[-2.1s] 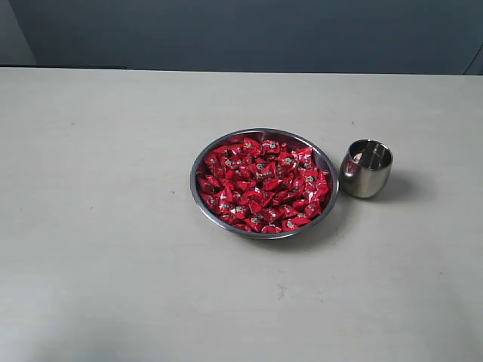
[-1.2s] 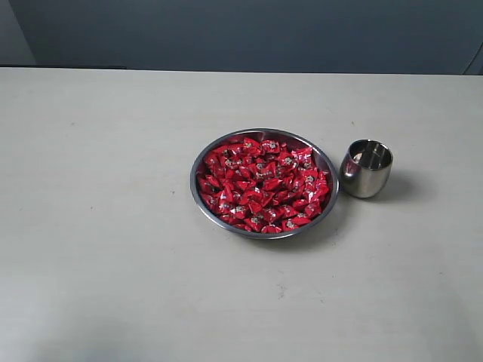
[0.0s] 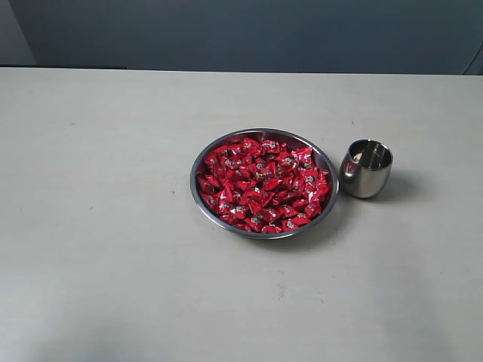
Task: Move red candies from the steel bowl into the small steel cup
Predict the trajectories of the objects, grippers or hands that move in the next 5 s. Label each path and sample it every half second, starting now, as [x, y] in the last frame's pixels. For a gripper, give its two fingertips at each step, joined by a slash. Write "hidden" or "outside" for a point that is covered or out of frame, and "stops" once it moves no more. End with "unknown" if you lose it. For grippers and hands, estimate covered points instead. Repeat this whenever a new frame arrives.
red wrapped candy: [265, 173] [265, 173] [265, 173] [265, 173] [265, 173] [270, 165] [279, 135] [358, 118] [372, 148] [370, 165] [370, 165]
robot's right gripper: outside outside outside [290, 152]/[311, 146] [245, 165]/[264, 158] [255, 173]/[256, 173] [265, 131]/[266, 131] [353, 110]/[354, 110] [360, 138]/[361, 138] [351, 130]/[374, 127] [276, 135]/[297, 129]

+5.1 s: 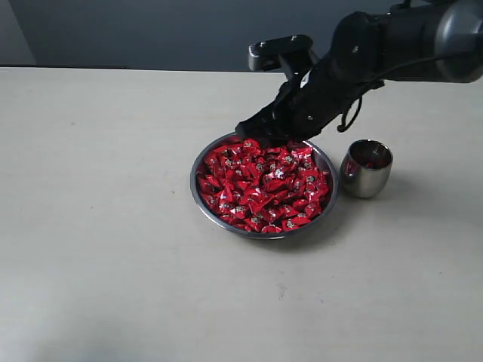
red wrapped candy: [251, 147] [251, 147] [251, 147] [251, 147] [250, 150] [248, 153] [262, 119] [335, 117] [371, 140] [364, 159] [368, 161]
robot's right gripper: [256, 143]/[277, 137] [239, 174]/[258, 169] [254, 137]/[254, 137] [237, 151]/[262, 144] [238, 155]/[258, 149] [249, 149]/[249, 149] [254, 119]/[254, 119] [355, 99]/[355, 99] [375, 146]/[375, 146] [366, 153]/[373, 152] [351, 142]/[377, 138]

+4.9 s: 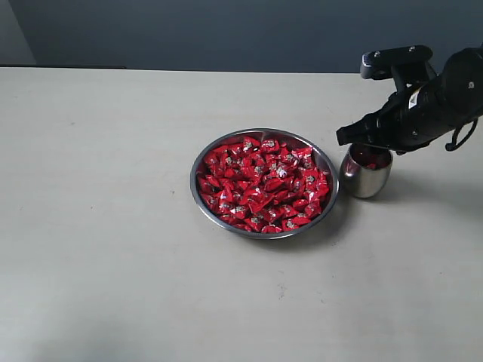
red wrapped candy: [254, 196] [254, 196] [254, 196] hidden [255, 193] [255, 193] [256, 191] [257, 190] [257, 190] [258, 189] [264, 166]
red wrapped candy: [260, 204] [260, 204] [260, 204] [259, 211] [257, 204] [248, 205] [251, 204] [254, 204] stops
robot's right gripper: [357, 145]/[383, 141] [282, 152]/[306, 143] [238, 195]/[259, 183] [251, 199]/[261, 192] [239, 184]/[249, 178] [232, 192]/[250, 182] [237, 186]/[243, 182] [239, 185]/[240, 185] [236, 165]/[237, 165] [228, 184]/[249, 173] [235, 182]/[236, 181]

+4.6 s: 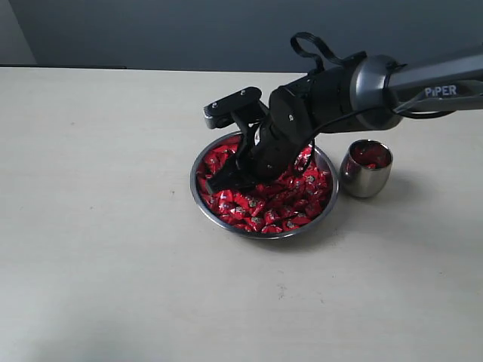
red wrapped candy: [258, 189] [266, 161] [296, 140] [371, 150] [367, 159] stops
red wrapped candy: [255, 204] [255, 204] [255, 204] [255, 204] [255, 204] [255, 204] [256, 200] [257, 189] [327, 144] [376, 154] [371, 159]
robot's right gripper: [228, 189]/[249, 178] [236, 176]/[237, 176] [292, 117]/[293, 117] [369, 140]/[370, 139] [355, 148]/[379, 144] [264, 171]/[290, 162] [229, 204]/[252, 194] [235, 177]/[245, 173] [332, 125]/[343, 122] [363, 145]/[373, 143] [350, 146]/[380, 143]

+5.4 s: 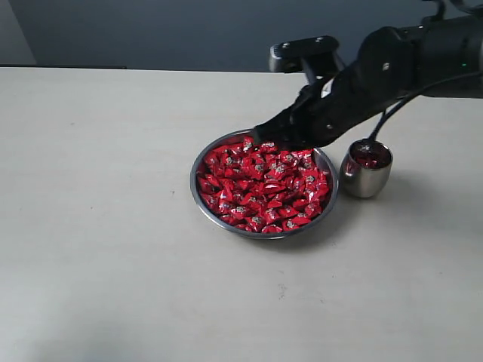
red wrapped candy: [231, 164] hidden hidden [240, 143] [321, 125] [342, 142] [363, 158] [368, 161] stops
red wrapped candy: [270, 164] [270, 164] [270, 164] [270, 164] [270, 164] [270, 164] [270, 164] [270, 164] [271, 161] [295, 134] [357, 138]
robot's right gripper: [271, 145]/[287, 141] [212, 167]/[227, 162] [214, 179]/[225, 175] [230, 145]/[230, 144] [313, 125]/[313, 125] [366, 156]/[388, 151] [294, 143]/[313, 139] [251, 161]/[276, 157] [262, 167]/[264, 167] [279, 122]/[280, 121] [367, 139]/[369, 139]

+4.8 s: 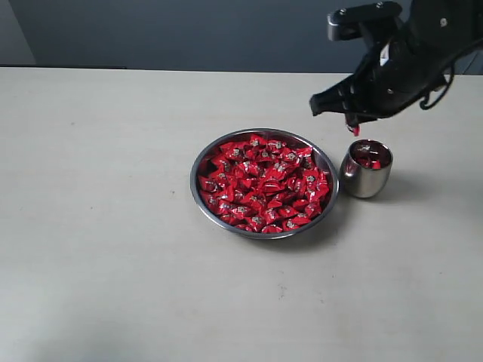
red wrapped candy: [353, 127] [363, 154] [365, 159] stops
red wrapped candy: [271, 187] [271, 187] [271, 187] [272, 188] [274, 191] hidden hidden [376, 159] [372, 158] stops
robot's right gripper: [344, 119]/[346, 119] [367, 142]/[369, 142] [348, 137]/[362, 135] [248, 183]/[274, 173] [264, 181]/[273, 177] [323, 110]/[334, 106] [368, 130]/[379, 127] [349, 153]/[387, 142] [301, 151]/[338, 138] [239, 141]/[270, 132] [230, 151]/[257, 140]

